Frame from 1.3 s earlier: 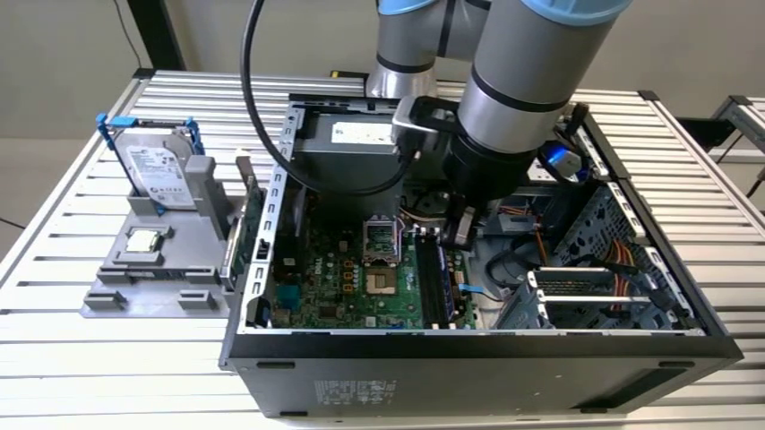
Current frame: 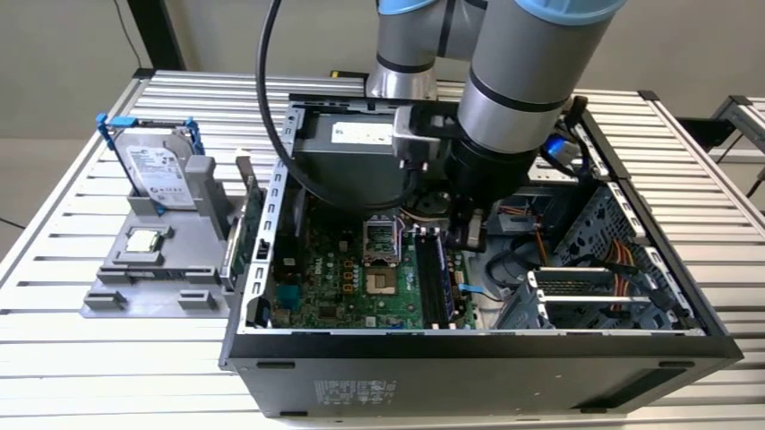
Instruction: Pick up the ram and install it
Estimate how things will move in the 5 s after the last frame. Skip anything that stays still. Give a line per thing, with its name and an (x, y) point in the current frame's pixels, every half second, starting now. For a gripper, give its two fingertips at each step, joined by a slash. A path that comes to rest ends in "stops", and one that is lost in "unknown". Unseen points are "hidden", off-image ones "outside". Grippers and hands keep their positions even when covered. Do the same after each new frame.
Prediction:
gripper: (452, 244)/(452, 244) (452, 244)/(452, 244) (451, 244)/(451, 244) (451, 244)/(451, 244) (451, 244)/(451, 244) (451, 245)/(451, 245) (451, 248)/(451, 248) (451, 251)/(451, 251) (451, 254)/(451, 254) (450, 257)/(450, 257) (449, 260)/(449, 260)

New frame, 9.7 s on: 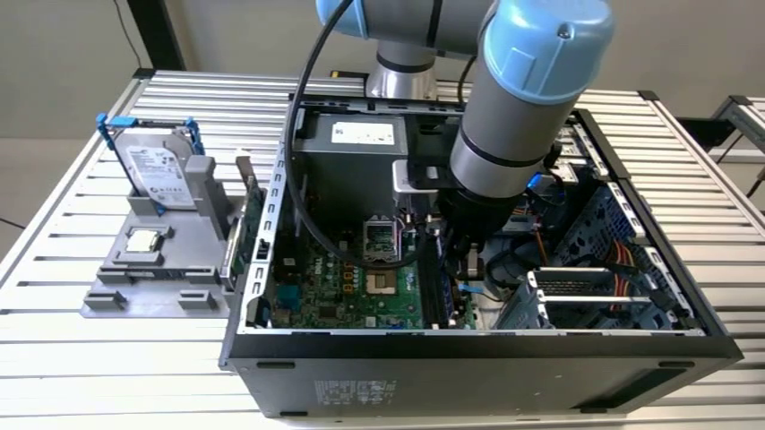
gripper: (446, 269)/(446, 269) (447, 266)/(447, 266) (448, 262)/(448, 262) (449, 259)/(449, 259) (450, 257)/(450, 257) (451, 254)/(451, 254) (452, 252)/(452, 252) (453, 248)/(453, 248) (455, 243)/(455, 243) (457, 239)/(457, 239) (459, 232)/(459, 232)

